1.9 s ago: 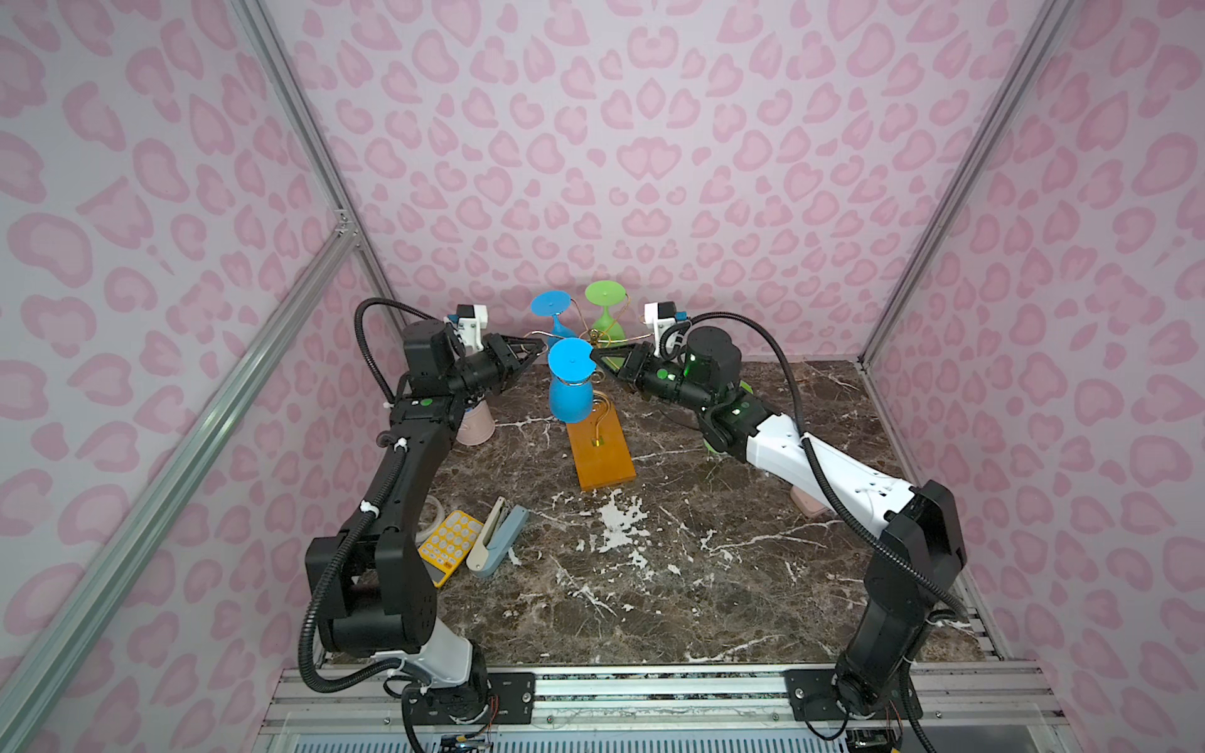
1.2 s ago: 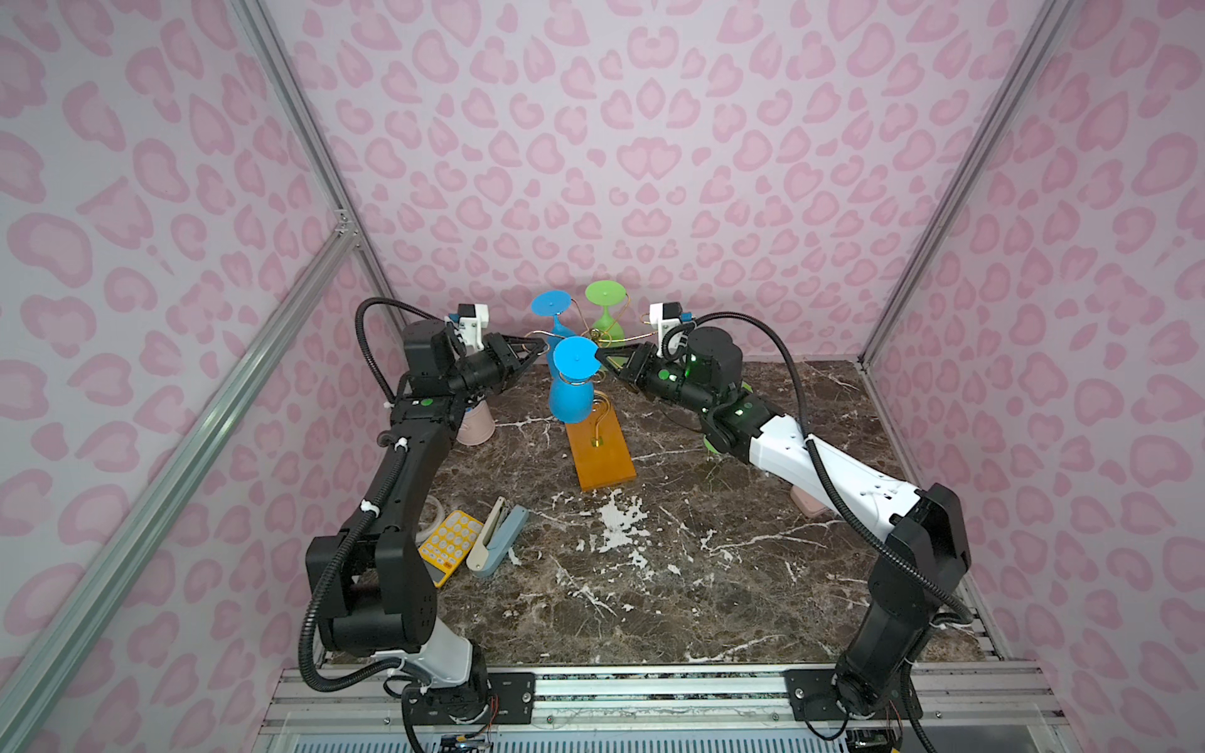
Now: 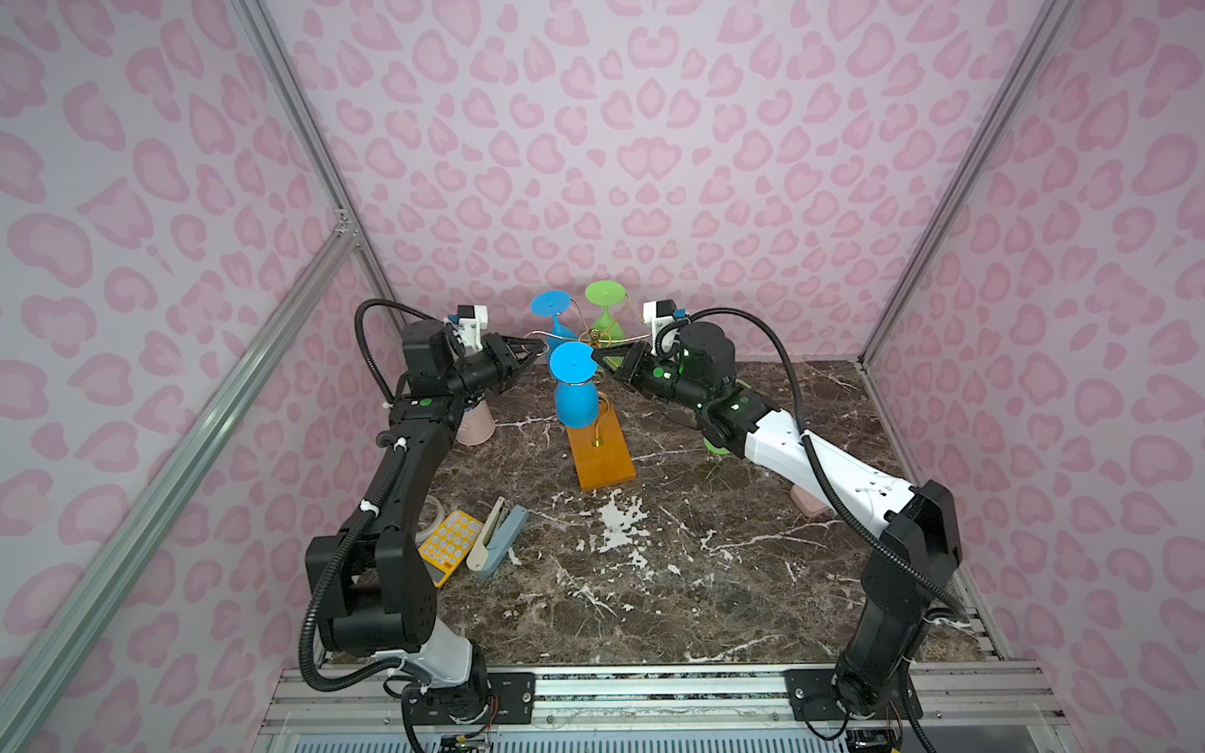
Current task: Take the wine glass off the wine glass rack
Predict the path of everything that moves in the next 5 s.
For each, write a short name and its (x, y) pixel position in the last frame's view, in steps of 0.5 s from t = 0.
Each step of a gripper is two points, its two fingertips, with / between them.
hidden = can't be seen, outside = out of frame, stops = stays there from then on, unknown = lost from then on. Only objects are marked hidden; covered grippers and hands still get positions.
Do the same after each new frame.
blue plastic wine glass: (576, 390) (578, 388) (591, 388) (599, 388) (603, 387) (608, 389) (613, 393) (619, 398) (625, 405) (633, 412) (640, 425)
left gripper: (542, 341)/(542, 344) (546, 341)/(546, 344) (543, 341)/(543, 344) (542, 341)/(542, 344) (542, 340)/(542, 344) (542, 337)/(542, 344) (543, 335)/(542, 346) (543, 338)/(542, 349) (542, 343)/(540, 354) (539, 352)/(535, 365) (537, 378)/(533, 392)
right gripper: (591, 352)/(591, 358) (601, 350)/(601, 356) (606, 349)/(606, 354) (610, 347)/(610, 353) (616, 346)/(616, 352) (622, 351)/(622, 357) (628, 355)/(628, 361) (634, 361)/(634, 366) (640, 369)/(640, 375) (648, 378)/(648, 384) (655, 390)/(655, 395)

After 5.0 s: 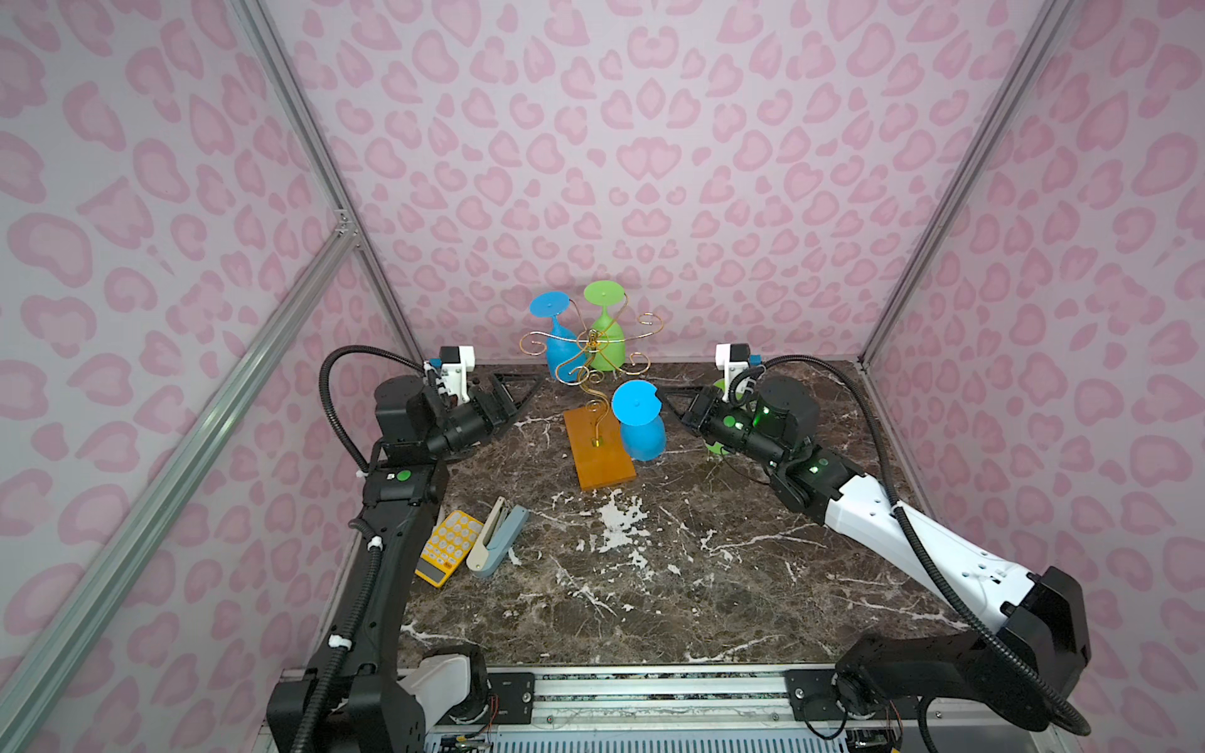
blue plastic wine glass: (640, 425) (631, 430) (624, 434) (617, 439) (613, 441) (606, 436) (607, 426) (612, 416) (623, 401) (650, 400) (657, 390)
left gripper: (537, 378)/(533, 392) (568, 408)/(566, 420) (594, 420)/(592, 433) (605, 419)/(603, 430) (605, 419)/(604, 428) (606, 421)/(606, 426) (611, 421)/(611, 425) (614, 415)/(614, 419) (618, 403)/(618, 407) (633, 416)/(633, 421) (636, 414)/(636, 420)
right gripper: (655, 390)/(655, 395) (643, 394)/(643, 400) (634, 398)/(634, 404) (627, 404)/(627, 409) (624, 403)/(624, 410) (625, 401)/(626, 410) (645, 398)/(648, 409) (690, 383)/(693, 395) (709, 372)/(713, 383) (716, 365)/(719, 377) (717, 352)/(719, 365)

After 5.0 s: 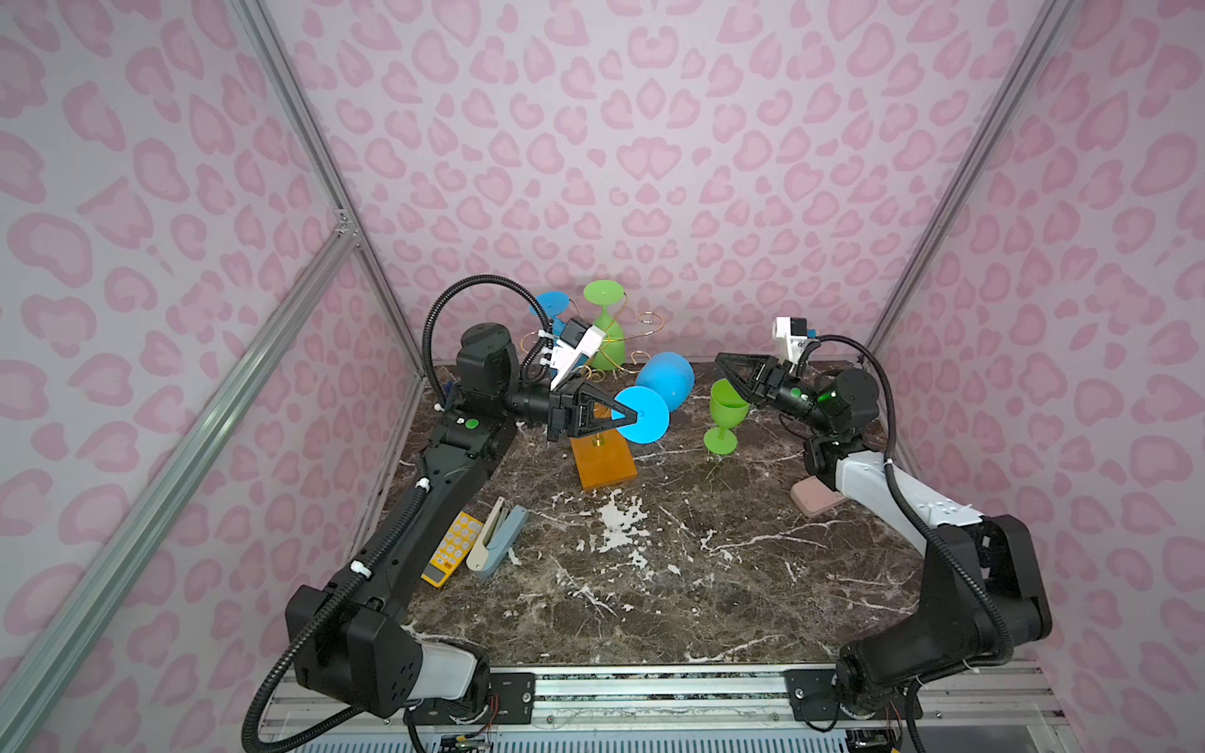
blue plastic wine glass: (657, 390) (660, 386) (663, 383) (665, 380) (665, 377) (666, 375) (667, 373) (669, 375) (670, 376) (671, 399) (680, 416)
left gripper: (636, 414)/(636, 420) (637, 411)/(637, 416) (638, 407)/(638, 413) (639, 404)/(639, 410) (640, 401)/(640, 406) (641, 398)/(641, 402) (642, 396)/(642, 400) (642, 400)/(642, 405) (642, 405)/(642, 410) (642, 438)/(642, 444) (642, 451)/(642, 456)
right gripper: (717, 352)/(719, 365) (713, 352)/(716, 365) (709, 352)/(712, 365) (706, 352)/(709, 365) (704, 351)/(708, 364) (702, 351)/(706, 364) (701, 350)/(704, 363) (703, 352)/(705, 363) (704, 354)/(706, 363) (703, 368)/(703, 374) (700, 384)/(700, 390)

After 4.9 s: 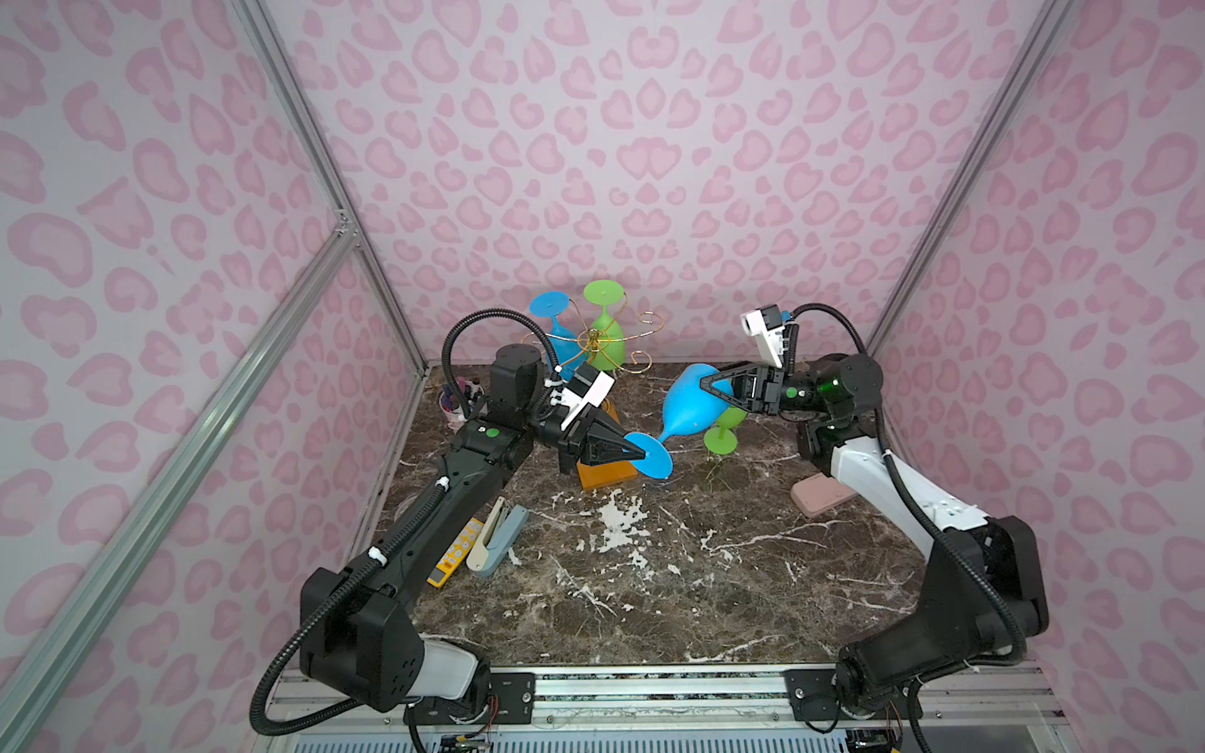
blue plastic wine glass: (682, 414) (674, 425) (657, 429) (653, 425) (655, 414) (523, 557) (480, 602) (487, 594) stops
left gripper: (644, 452)/(644, 457) (635, 446)/(635, 452) (633, 410)/(633, 414) (631, 409)/(631, 412) (633, 395)/(633, 401) (633, 385)/(631, 410) (634, 377)/(628, 415) (606, 376)/(601, 419) (559, 379)/(559, 423) (512, 382)/(516, 427) (500, 386)/(492, 424)
right gripper: (700, 380)/(700, 386) (699, 399)/(699, 405) (695, 431)/(695, 437) (691, 427)/(691, 433) (693, 416)/(693, 422) (687, 420)/(687, 426) (679, 437)/(680, 444) (642, 485)/(644, 492) (588, 548)/(590, 554) (535, 610)/(537, 616) (525, 596)/(531, 611)

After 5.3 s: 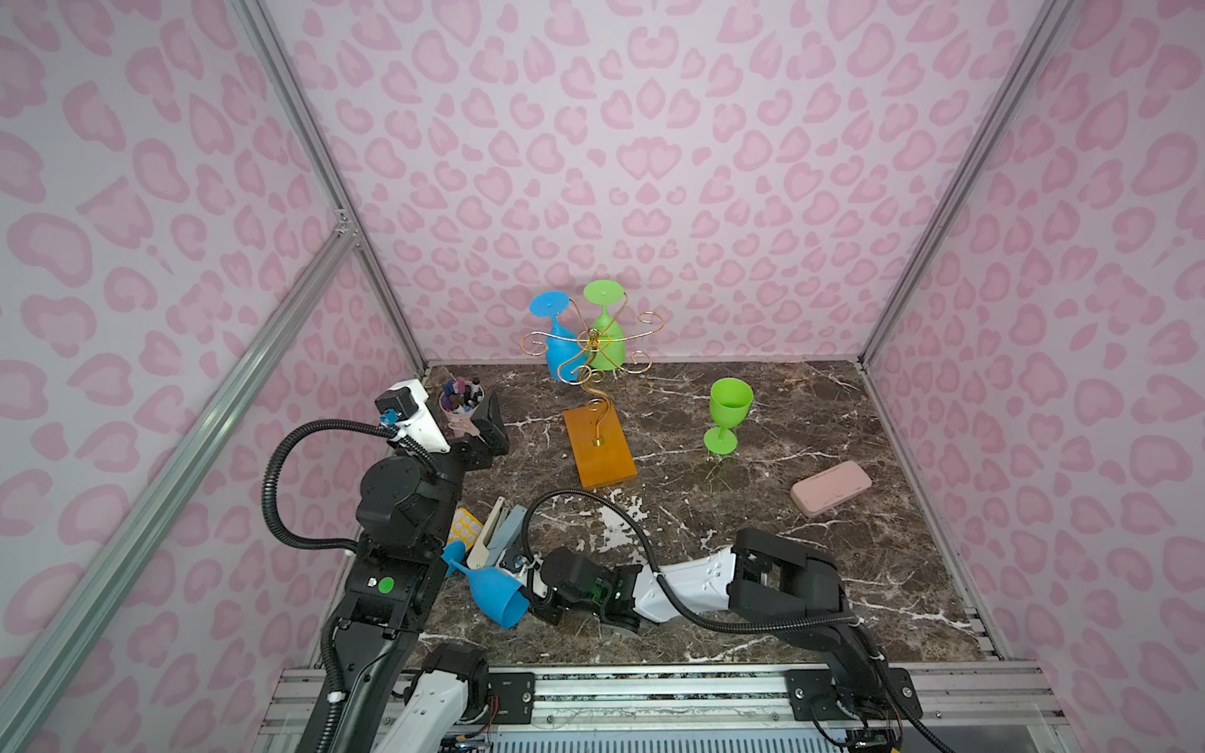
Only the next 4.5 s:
blue plastic wine glass: (488, 585) (490, 584) (580, 553) (660, 512) (715, 475) (712, 463) (695, 459) (678, 454) stops
left gripper: (493, 388)/(478, 422) (492, 389)/(477, 423) (490, 393)/(473, 424) (493, 391)/(476, 423) (497, 389)/(478, 421) (497, 388)/(476, 418) (496, 388)/(476, 418) (492, 384)/(469, 411) (472, 349)/(446, 367) (486, 310)/(451, 311)
right gripper: (520, 587)/(527, 608) (526, 576)/(532, 589) (612, 549)/(616, 557) (684, 509)/(688, 513) (729, 471)/(735, 473) (725, 451)/(732, 451) (723, 441)/(734, 440) (721, 429)/(735, 431) (728, 398)/(737, 414) (740, 376)/(749, 398)

